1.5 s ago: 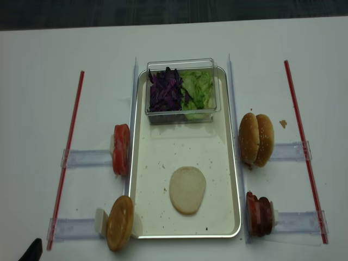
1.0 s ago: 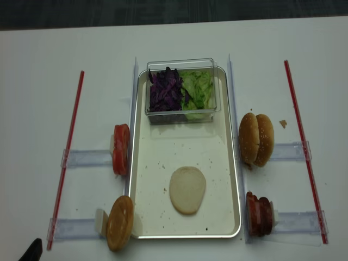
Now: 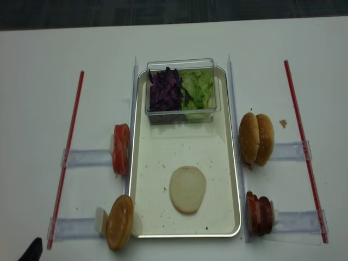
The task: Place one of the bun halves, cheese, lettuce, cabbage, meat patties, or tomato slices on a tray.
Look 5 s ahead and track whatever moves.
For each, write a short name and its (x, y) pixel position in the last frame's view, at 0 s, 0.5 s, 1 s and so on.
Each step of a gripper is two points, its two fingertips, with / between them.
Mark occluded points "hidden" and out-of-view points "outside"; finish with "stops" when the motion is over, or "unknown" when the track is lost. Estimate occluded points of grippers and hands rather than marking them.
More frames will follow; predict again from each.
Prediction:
right gripper: outside outside outside outside (287, 54)/(324, 52) (281, 67)/(316, 64) (272, 73)/(305, 69) (261, 74)/(292, 67) (249, 75)/(280, 65) (229, 79)/(258, 67) (201, 86)/(228, 72)

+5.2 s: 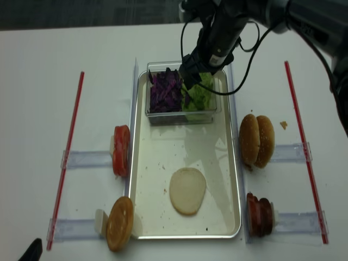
right gripper: (188, 89)/(213, 74) (187, 92)/(211, 77) (186, 95)/(210, 79) (187, 96)/(209, 81) (187, 100)/(208, 86) (189, 101)/(208, 87) (191, 102)/(207, 89) (190, 101)/(206, 90) (196, 98)/(203, 93) (198, 95)/(203, 92) (200, 92)/(203, 91)

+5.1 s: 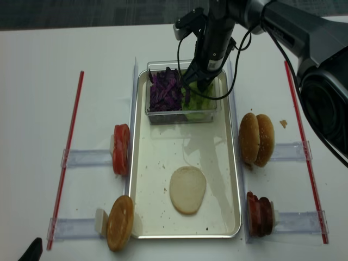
green lettuce leaf: (198, 91) (198, 90) (198, 90) (199, 81) (199, 74) (199, 70) (199, 68) (199, 66) (189, 73) (185, 87) (195, 110)
right gripper: (200, 92)/(203, 90) (200, 88)/(202, 87) (201, 90)/(203, 89) (197, 74)/(200, 73) (195, 65)/(197, 63) (195, 60)/(197, 58) (194, 58)/(197, 57) (194, 56)/(196, 55) (183, 63)/(186, 61) (178, 77)/(182, 75) (187, 101)/(191, 99)

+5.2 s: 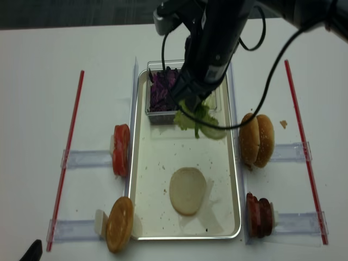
green lettuce leaf: (198, 119) (197, 153) (195, 180) (195, 182) (193, 175) (192, 170) (191, 166) (194, 181) (193, 191) (191, 198) (190, 195)
right gripper: (191, 111)/(194, 109) (187, 145)/(190, 142) (184, 171)/(188, 169) (184, 173)/(188, 171) (182, 167)/(185, 165) (183, 162)/(186, 160) (182, 158)/(185, 156) (185, 175)/(188, 173) (184, 186)/(187, 184) (182, 194)/(186, 191) (182, 191)/(185, 188)

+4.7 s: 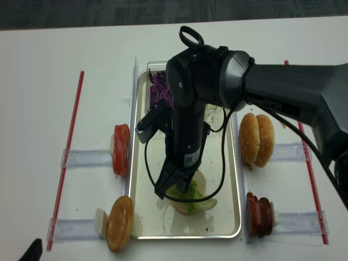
right gripper: (182, 192)/(185, 190) (182, 189)/(185, 187) (182, 188)/(186, 184) (178, 191)/(191, 177) (174, 200)/(200, 165) (173, 197)/(198, 163) (169, 176)/(194, 142) (169, 166)/(193, 131) (171, 164)/(196, 129) (178, 156)/(202, 121) (192, 138)/(218, 107)

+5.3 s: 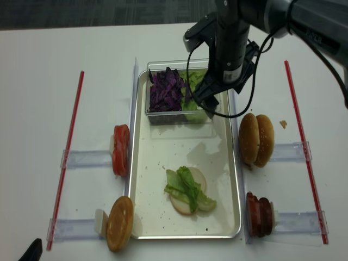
right gripper: (210, 118)/(239, 93) (248, 96)/(279, 81) (278, 82)/(311, 73) (289, 78)/(324, 72) (293, 75)/(328, 68) (310, 68)/(347, 64) outside outside outside outside outside

